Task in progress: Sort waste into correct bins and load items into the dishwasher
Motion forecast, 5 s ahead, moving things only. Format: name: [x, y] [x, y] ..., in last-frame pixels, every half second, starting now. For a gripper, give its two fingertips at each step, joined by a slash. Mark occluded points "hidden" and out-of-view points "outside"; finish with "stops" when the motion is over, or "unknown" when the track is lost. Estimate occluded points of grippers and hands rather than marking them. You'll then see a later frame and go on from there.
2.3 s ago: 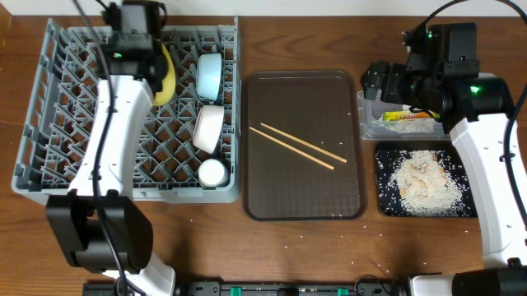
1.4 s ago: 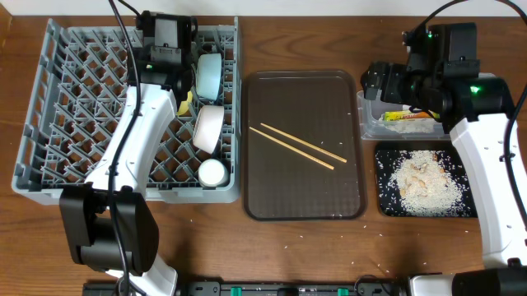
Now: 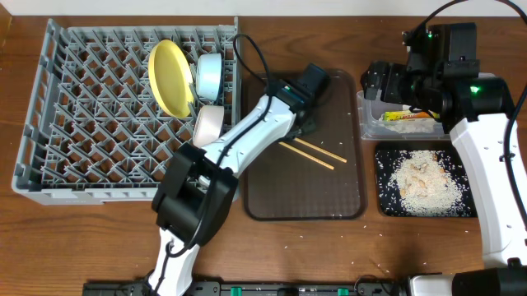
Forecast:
wooden chopstick: [304, 142] [304, 142] [303, 141] [296, 131] [264, 101] [180, 123] [176, 139] [180, 136] [186, 141] stops
wooden chopstick: [291, 148] [291, 148] [278, 160] [266, 171] stops
robot's left gripper: [283, 130]/[299, 125] [287, 139]/[302, 131] [299, 141]/[302, 139] [301, 138]/[302, 137] [259, 82]/[261, 82] [177, 110]/[179, 111] [174, 133]/[176, 133] [176, 124]/[178, 124] [170, 123]/[186, 125] [211, 109]/[229, 111] [260, 147]/[277, 149]

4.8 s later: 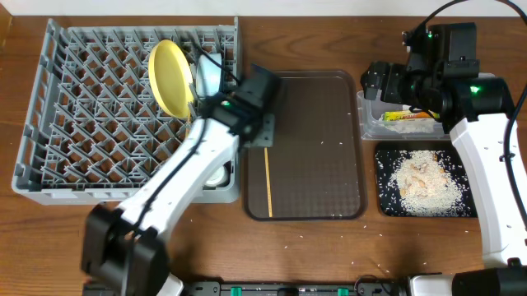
wooden chopstick: [268, 171] [268, 171] [268, 171] [268, 171] [267, 170] [269, 161] [253, 138] [188, 128] [172, 136] [181, 140] [183, 141]
robot's left gripper: [244, 130]/[261, 132] [266, 165]/[282, 167] [266, 166]/[281, 170] [260, 165]/[275, 170] [258, 170]/[272, 174] [264, 173]/[266, 173] [257, 131]/[259, 131] [181, 123]/[183, 124] [167, 133]/[171, 134] [164, 136]/[180, 137] [153, 117]/[171, 117]

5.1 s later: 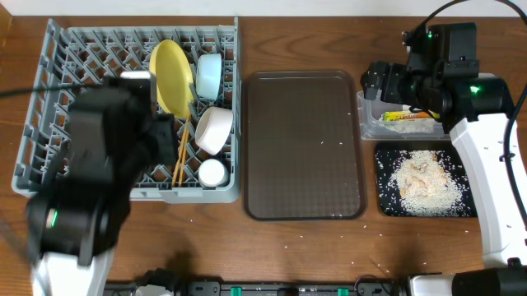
robot's left gripper: [149, 118]/[170, 118] [147, 166]/[167, 162] [154, 191]/[187, 183] [153, 191]/[189, 182] [153, 191]/[189, 182] [152, 191]/[189, 182] [153, 191]/[189, 182] [153, 191]/[189, 182] [153, 191]/[190, 182] [153, 191]/[190, 182] [152, 201]/[189, 192]
robot's right gripper: [363, 78]/[405, 85] [363, 78]/[405, 85] [363, 78]/[405, 85] [363, 78]/[405, 85] [363, 78]/[405, 85] [369, 76]/[413, 76] [378, 128]/[425, 121] [373, 167]/[417, 160] [373, 172]/[417, 165] stops

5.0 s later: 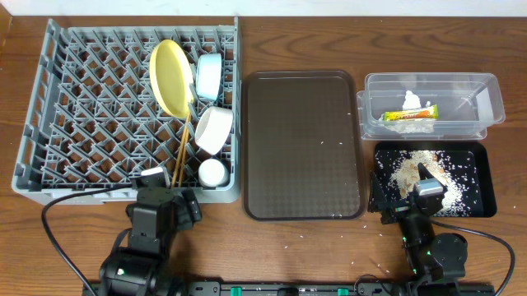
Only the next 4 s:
robot's left gripper: [152, 201]/[189, 192] [130, 220]/[165, 203] [116, 189]/[149, 170] [118, 178]/[150, 162] [127, 175]/[164, 165] stops

